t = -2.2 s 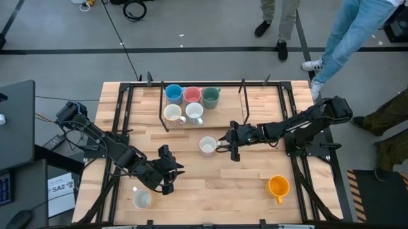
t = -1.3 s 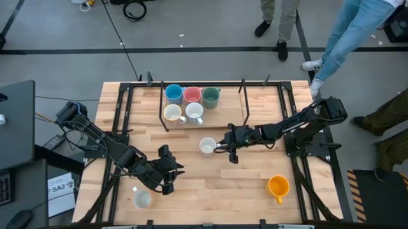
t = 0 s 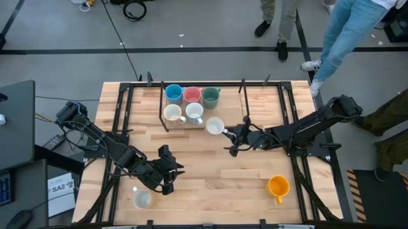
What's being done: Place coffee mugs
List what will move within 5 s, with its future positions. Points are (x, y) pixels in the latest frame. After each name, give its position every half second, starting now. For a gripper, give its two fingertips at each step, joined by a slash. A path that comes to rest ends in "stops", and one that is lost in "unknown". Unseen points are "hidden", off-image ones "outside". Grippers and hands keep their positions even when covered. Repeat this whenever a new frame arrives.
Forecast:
white mug with pink pattern: (215, 127) (215, 122) (214, 117) (214, 113) (215, 112) (215, 114) (214, 114) (212, 113) stops
robot's right gripper: (222, 132)/(224, 129) (224, 122)/(226, 120) (222, 117)/(223, 116) (220, 119)/(222, 117) (221, 120)/(223, 118) (220, 122)/(222, 121) (218, 121)/(220, 120) (217, 119)/(219, 118) stops

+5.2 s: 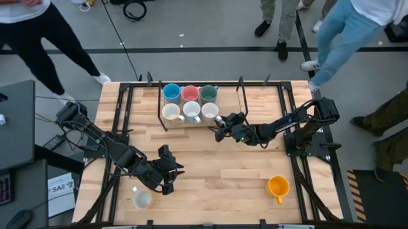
robot's right gripper: (215, 119)/(220, 116) (215, 119)/(220, 116) (214, 119)/(218, 115) (216, 114)/(220, 109) (227, 128)/(227, 121) (240, 159)/(237, 152) (256, 161)/(255, 154) (275, 173)/(276, 166) (277, 182)/(278, 174) stops

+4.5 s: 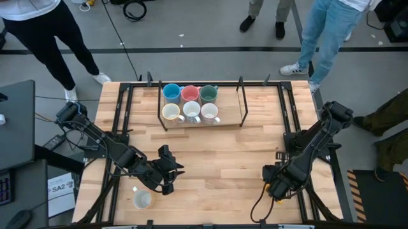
yellow mug: (277, 188) (277, 188) (276, 187) (256, 180) (239, 165) (235, 159) (232, 155) stops
robot's right gripper: (280, 180)/(280, 173) (279, 180)/(279, 173) (278, 177)/(278, 176) (259, 171)/(258, 170) (233, 158)/(233, 157) (225, 154)/(224, 154) (224, 152)/(223, 152) (225, 153)/(221, 152) (223, 152)/(218, 150) (226, 153)/(221, 150) (235, 147)/(231, 142)

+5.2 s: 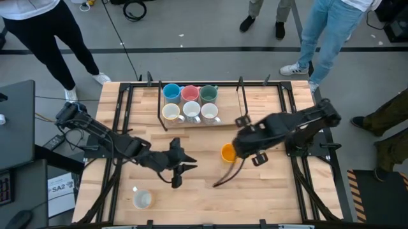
robot's left gripper: (196, 162)/(197, 166) (206, 150)/(207, 154) (218, 147)/(219, 151) (220, 149)/(221, 152) (221, 150)/(222, 154) (222, 155)/(222, 158) (221, 158)/(222, 161) (219, 160)/(219, 164) (215, 160)/(215, 164) stops
robot's right gripper: (243, 145)/(240, 140) (253, 155)/(252, 149) (249, 164)/(248, 159) (248, 166)/(248, 161) (246, 161)/(246, 156) (241, 152)/(241, 147) (241, 153)/(241, 148) (237, 152)/(237, 147) (230, 158)/(229, 153) (229, 162)/(228, 157) (228, 159)/(227, 153)

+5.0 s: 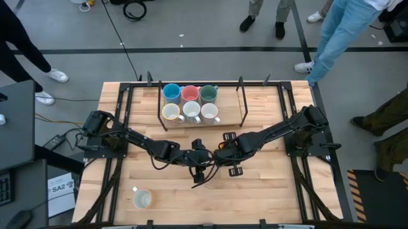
yellow mug: (229, 149) (229, 149) (230, 149) (230, 148) (224, 141) hidden hidden hidden hidden hidden hidden
robot's left gripper: (213, 160)/(214, 164) (213, 160)/(214, 164) (213, 162)/(213, 166) (204, 168)/(204, 172) (188, 167)/(188, 171) stops
robot's right gripper: (228, 159)/(227, 153) (229, 160)/(228, 155) (229, 159)/(229, 158) (230, 160)/(230, 159) (227, 153)/(227, 152) (227, 119)/(227, 118) (231, 96)/(231, 96) (229, 97)/(229, 97) (228, 101)/(228, 100) stops

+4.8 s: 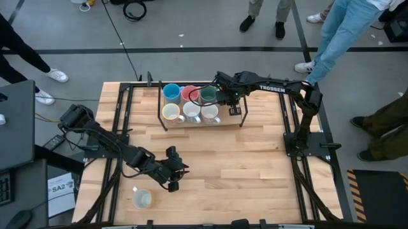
robot's left gripper: (189, 168)/(189, 172) (189, 168)/(189, 172) (189, 168)/(189, 172) (189, 168)/(189, 172) (189, 170)/(189, 174) (191, 182)/(190, 186) (163, 189)/(163, 193) (148, 186)/(147, 190) stops
robot's right gripper: (228, 102)/(228, 101) (228, 103)/(227, 100) (228, 105)/(227, 98) (227, 103)/(226, 97) (229, 110)/(228, 103) (226, 131)/(224, 124) (218, 151)/(216, 143) (208, 163)/(206, 154) stops

